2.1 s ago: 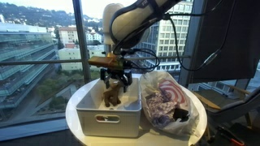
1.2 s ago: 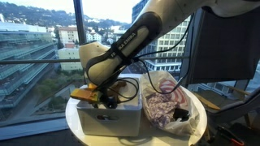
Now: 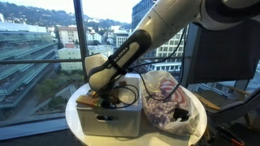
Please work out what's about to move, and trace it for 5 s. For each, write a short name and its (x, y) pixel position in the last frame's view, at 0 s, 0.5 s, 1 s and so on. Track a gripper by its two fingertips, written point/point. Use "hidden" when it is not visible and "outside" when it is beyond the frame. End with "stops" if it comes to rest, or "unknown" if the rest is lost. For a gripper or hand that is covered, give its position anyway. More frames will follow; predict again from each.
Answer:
red plush radish with green leaves: (106, 119) (109, 110) (114, 96) (119, 81) (141, 76) (160, 84) (165, 94) (163, 100) (164, 102) stops
gripper: (111, 121)/(104, 119) (109, 118)/(107, 118) (113, 105)/(112, 104) (122, 80)/(121, 80) (147, 74)/(146, 74) (167, 84)/(166, 83) (171, 100)/(170, 100) (167, 103)/(164, 101) (169, 98)/(162, 91) (167, 84)/(155, 76) (155, 70)/(143, 64)

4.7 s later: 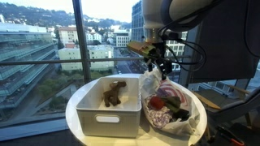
brown plush animal: (113, 94) (113, 94) (113, 94) (113, 94) (114, 94) (114, 95) (114, 96) (115, 96) (128, 93) (145, 90) (162, 87)
gripper: (163, 78)/(151, 71) (149, 69)/(137, 63) (134, 79)/(122, 74) (126, 87)/(113, 84) (121, 92)/(109, 91) (121, 95)/(112, 95) (117, 96)/(114, 96) (118, 96)/(116, 96) (124, 86)/(122, 86) (137, 80)/(135, 80) (161, 86)/(160, 85)

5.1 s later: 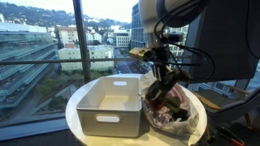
red plush radish with green leaves: (165, 103) (164, 104) (162, 105) (159, 106) (158, 106) stops
brown plush animal: (165, 86) (175, 94) (175, 98) (165, 97) (164, 98) (163, 98) (162, 99) (160, 100) stops
gripper: (165, 87)/(164, 86) (190, 101)/(188, 100) (175, 97)/(173, 95) (162, 98)/(161, 97) (159, 101)/(158, 100) (162, 99)/(156, 96) (174, 94)/(163, 91) (187, 107)/(172, 105) (193, 119)/(177, 118) (195, 128)/(183, 128) (192, 127)/(189, 127)

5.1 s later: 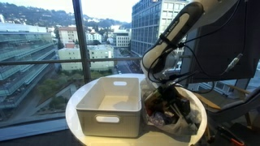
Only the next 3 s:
brown plush animal: (160, 102) hidden hidden hidden hidden (167, 101) (169, 103)
white plastic bag with red logo: (170, 107) (170, 101) (170, 94) (170, 89) (170, 94) (174, 102) (173, 105)
purple patterned cloth: (160, 115) hidden hidden hidden hidden (166, 114) (166, 118)
small black item: (176, 115) hidden hidden hidden hidden (178, 110) (182, 112)
gripper: (191, 124)/(191, 124) (190, 102)/(190, 102) (195, 78)/(194, 78) (195, 63)/(194, 63) (191, 66)/(190, 66) (194, 59)/(189, 56) (187, 56)/(178, 50)

